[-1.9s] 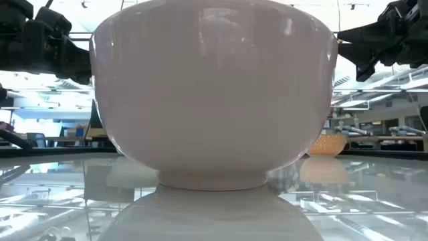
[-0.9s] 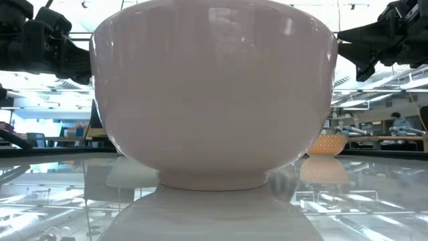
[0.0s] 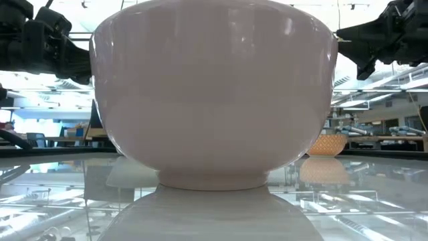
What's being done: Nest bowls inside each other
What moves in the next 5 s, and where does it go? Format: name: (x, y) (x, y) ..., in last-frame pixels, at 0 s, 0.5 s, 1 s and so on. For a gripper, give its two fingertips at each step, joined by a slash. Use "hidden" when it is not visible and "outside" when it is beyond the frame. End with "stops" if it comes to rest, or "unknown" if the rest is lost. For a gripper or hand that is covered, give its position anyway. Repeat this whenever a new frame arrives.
robot's left gripper: (112, 65)/(108, 61) (112, 51)/(109, 46) (112, 50)/(109, 44) (121, 74)/(123, 68) (139, 74)/(144, 67) (149, 82)/(156, 77) (147, 89)/(154, 85) (154, 99)/(160, 97) (152, 100)/(157, 99) (155, 96)/(160, 94) (156, 93)/(162, 91)
robot's right gripper: (319, 33)/(315, 44) (318, 32)/(315, 42) (315, 48)/(317, 57) (299, 67)/(303, 74) (268, 69)/(275, 80) (238, 89)/(249, 94) (210, 103)/(222, 107) (188, 105)/(201, 110) (208, 113)/(219, 114) (230, 120)/(239, 120) (232, 130)/(236, 130)

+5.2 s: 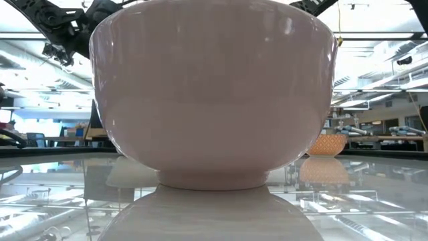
large pink ceramic bowl: (214, 92) (214, 92) (214, 92) (214, 92) (215, 92) (222, 92) (239, 92) stops
wooden bowl: hidden hidden hidden (217, 25) (211, 18) (224, 50) hidden hidden hidden hidden hidden
off-white bowl: (142, 142) (142, 142) (142, 142) (142, 142) (142, 142) (142, 142) (142, 142) (142, 142) (142, 142) (142, 142) (147, 126)
robot's left gripper: (158, 90)/(164, 87) (160, 90)/(165, 85) (163, 70)/(167, 64) (164, 63)/(164, 53) (157, 51)/(156, 39) (155, 56)/(154, 44) (148, 70)/(150, 61) (140, 91)/(144, 86) (138, 112)/(144, 114) (133, 130)/(135, 134) (146, 115)/(146, 115)
robot's right gripper: (234, 129)/(234, 129) (231, 97)/(231, 98) (234, 63)/(234, 63) (226, 36)/(226, 36) (202, 38)/(202, 38) (230, 74)/(231, 76) (226, 48)/(233, 62) (248, 29)/(257, 44) (272, 63)/(283, 66) (270, 90)/(281, 95) (279, 58)/(285, 65)

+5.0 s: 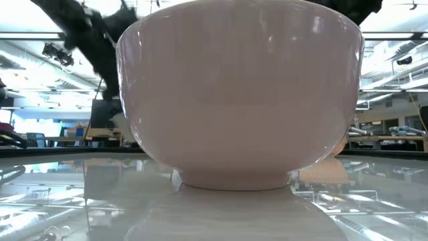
off-white bowl: (147, 126) (177, 10) hidden hidden hidden hidden hidden hidden hidden hidden hidden
robot's left gripper: (146, 115)/(146, 115) outside (158, 15)/(149, 14) outside outside (176, 28)/(169, 15) (166, 56)/(162, 48) (168, 61)/(167, 54) (169, 59)/(168, 51) (163, 48)/(163, 40) (141, 47)/(139, 39)
robot's right gripper: (279, 58)/(285, 65) (296, 62)/(302, 68) (308, 63)/(315, 69) (314, 78)/(324, 82) (308, 111)/(317, 108) (307, 138)/(313, 135) (291, 125)/(292, 125) (245, 23)/(244, 25) outside/(225, 10) outside outside/(297, 6)

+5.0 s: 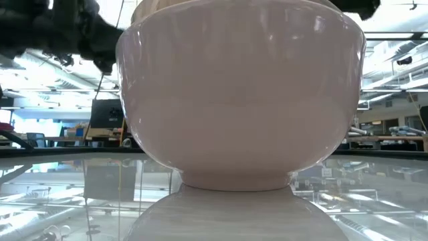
robot's left gripper: (141, 47)/(139, 39) (136, 55)/(132, 48) (121, 47)/(116, 39) (110, 55)/(105, 48) (112, 62)/(107, 55) (109, 54)/(109, 54) (110, 57)/(110, 56) (112, 60)/(112, 60) (114, 54)/(114, 54) (115, 58)/(115, 58) (115, 58)/(115, 58)
robot's right gripper: outside/(297, 6) (317, 12)/(319, 21) (334, 16)/(333, 24) (339, 30)/(337, 37) (342, 41)/(338, 48) (344, 42)/(344, 42) (347, 43)/(346, 43) (341, 49)/(341, 49) (325, 51)/(325, 52) (316, 63)/(316, 63) (316, 64)/(316, 64)

